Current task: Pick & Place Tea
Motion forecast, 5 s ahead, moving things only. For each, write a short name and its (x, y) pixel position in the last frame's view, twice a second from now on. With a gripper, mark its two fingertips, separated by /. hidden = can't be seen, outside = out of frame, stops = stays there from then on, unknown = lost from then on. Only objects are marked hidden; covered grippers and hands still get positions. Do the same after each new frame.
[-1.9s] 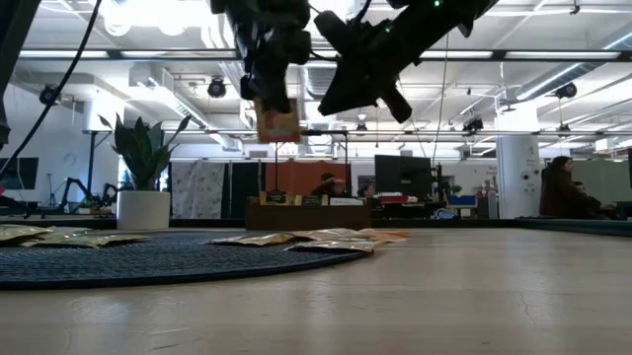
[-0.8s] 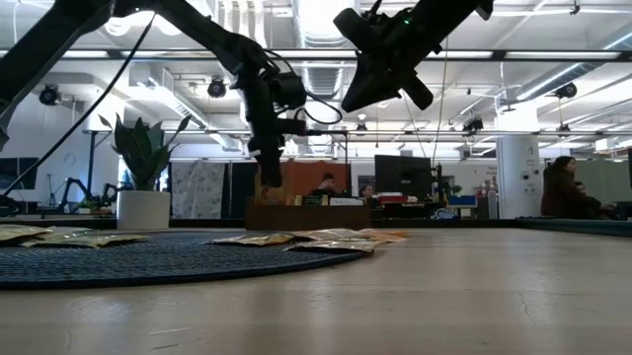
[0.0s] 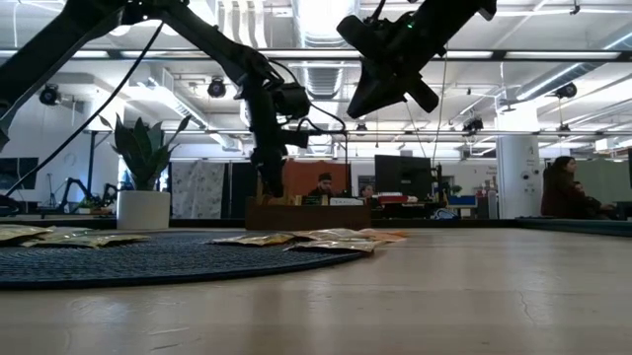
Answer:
robot's left gripper: (277, 194)/(277, 194) (275, 191)/(275, 193) (283, 123)/(286, 122) (231, 115)/(234, 109) (167, 141)/(171, 134) (151, 176)/(155, 169) (171, 172)/(175, 165) (188, 163)/(192, 157) (212, 148)/(218, 141) (246, 151)/(254, 141) (332, 147)/(340, 137)
robot's right gripper: (349, 116)/(351, 117) (349, 116)/(351, 117) (349, 116)/(351, 117) (357, 138)/(358, 140) (370, 164)/(371, 166) (370, 165)/(371, 166) (372, 170)/(374, 171) (389, 189)/(390, 190) (393, 194)/(394, 194) (398, 198)/(399, 199) (423, 217)/(424, 218)

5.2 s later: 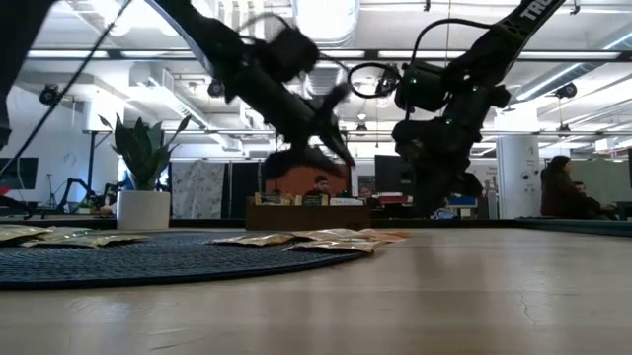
white and orange tea packet: (384, 233) (384, 233) (387, 233) (386, 227) (387, 229) (381, 232) (388, 233) (388, 232) (387, 222) (385, 211) (387, 191)
robot's left gripper: (346, 176)/(354, 168) (340, 222)/(349, 215) (345, 223)/(353, 218) (348, 238)/(356, 232) (342, 243)/(350, 238) (342, 243)/(349, 239) (339, 246)/(347, 241) (340, 247)/(347, 242) (349, 239)/(357, 233) (359, 217)/(367, 211) (347, 156)/(354, 149)
robot's right gripper: (415, 215)/(416, 216) (411, 217)/(412, 218) (421, 233)/(423, 234) (412, 228)/(414, 229) (410, 225)/(416, 229) (389, 224)/(402, 238) (394, 217)/(407, 228) (390, 226)/(402, 238) (385, 220)/(392, 228) (387, 223)/(388, 223) (388, 189)/(388, 189)

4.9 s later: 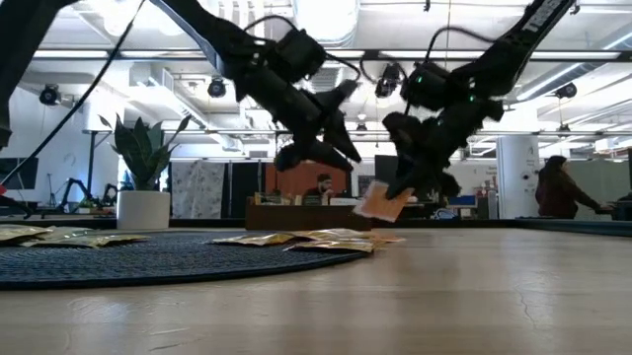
white and orange tea packet: (383, 201) (398, 154) (395, 133) (371, 117) (385, 68) (399, 40) (399, 22) (396, 6) (394, 8) (391, 11) (388, 16)
robot's left gripper: (351, 168)/(358, 161) (349, 123)/(354, 113) (357, 107)/(361, 96) (354, 112)/(358, 102) (356, 106)/(359, 96) (360, 22)/(362, 19) (364, 39)/(364, 46) (368, 24)/(368, 34) (379, 7)/(378, 20) (378, 17)/(377, 24) (377, 24)/(377, 24)
robot's right gripper: (387, 199)/(387, 200) (402, 150)/(402, 150) (403, 133)/(404, 133) (370, 110)/(370, 111) (374, 69)/(374, 69) (407, 39)/(407, 40) (399, 15)/(399, 16) (397, 8)/(397, 9) (398, 12)/(398, 13) (397, 13)/(397, 14) (393, 17)/(393, 18)

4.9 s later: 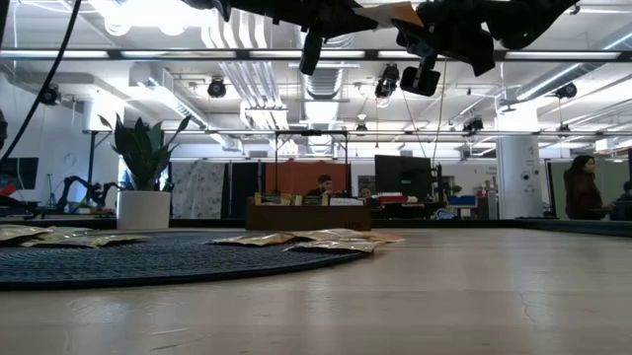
white and orange tea packet: (389, 15) (386, 22) (326, 99) (316, 105) (342, 119) (345, 130) (346, 131) (345, 135) (329, 184) (325, 218) (328, 230)
robot's left gripper: (377, 23)/(377, 24) (371, 36)/(371, 36) (311, 102)/(311, 102) (305, 102)/(305, 102) (331, 113)/(331, 113) (334, 124)/(334, 124) (334, 124)/(334, 123) (332, 127)/(332, 127) (328, 132)/(331, 127) (308, 170)/(310, 166) (317, 204)/(319, 200)
robot's right gripper: (393, 17)/(393, 18) (387, 14)/(383, 36) (373, 83)/(376, 101) (380, 118)/(385, 121) (357, 102)/(359, 104) (339, 106)/(341, 108) (335, 117)/(337, 120) (340, 124)/(342, 127) (345, 133)/(347, 135) (364, 151)/(366, 153) (389, 170)/(390, 174)

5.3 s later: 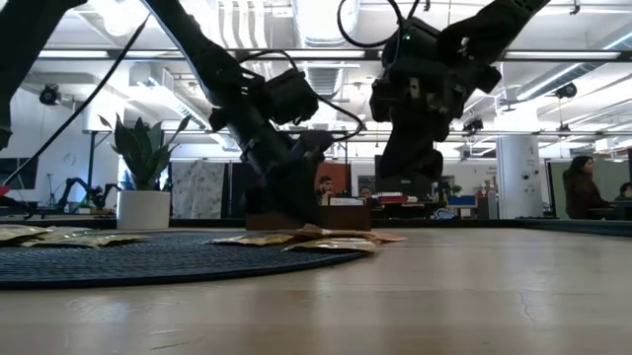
white and orange tea packet: (327, 231) (325, 229) (324, 228) (325, 229) (328, 229) (331, 229) (331, 228) (336, 215) (349, 185) (355, 176) (348, 179)
robot's left gripper: (315, 230)/(318, 228) (310, 212)/(313, 209) (302, 233)/(305, 232) (302, 237)/(305, 234) (308, 235)/(311, 232) (314, 231)/(317, 227) (314, 230)/(317, 227) (316, 223)/(319, 220) (318, 136)/(321, 132) (311, 140)/(314, 137) (309, 143)/(312, 140)
robot's right gripper: (382, 171)/(383, 175) (361, 169)/(363, 178) (349, 200)/(349, 201) (358, 220)/(352, 214) (366, 236)/(356, 227) (355, 230)/(347, 222) (354, 229)/(352, 226) (355, 220)/(355, 220) (361, 159)/(361, 159) (347, 156)/(347, 156) (344, 164)/(344, 164)

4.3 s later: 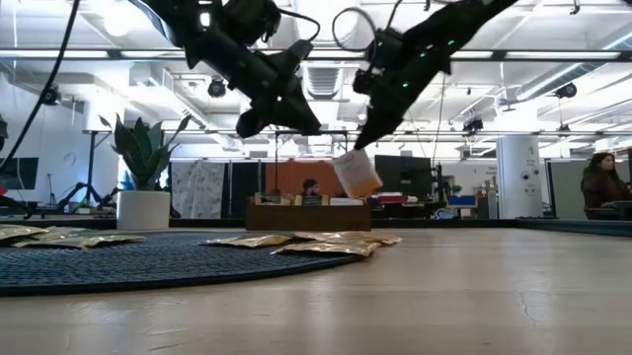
white and orange tea packet: (357, 175) (351, 178) (344, 181) (342, 186) (347, 196) (350, 202) (351, 208) stops
robot's left gripper: (316, 131)/(319, 128) (309, 143)/(312, 140) (306, 147)/(309, 144) (305, 148)/(309, 145) (305, 149)/(308, 145) (305, 149)/(308, 145) (298, 155)/(301, 152) (286, 172)/(289, 169) (264, 194)/(269, 190) (230, 213)/(233, 211) (219, 240)/(220, 238)
robot's right gripper: (355, 149)/(355, 149) (341, 158)/(341, 158) (343, 166)/(343, 166) (341, 165)/(341, 165) (346, 178)/(346, 178) (367, 197)/(367, 197) (379, 168)/(381, 170) (434, 157)/(435, 162) (427, 163)/(426, 170) (376, 201)/(381, 210) (300, 188)/(306, 195)

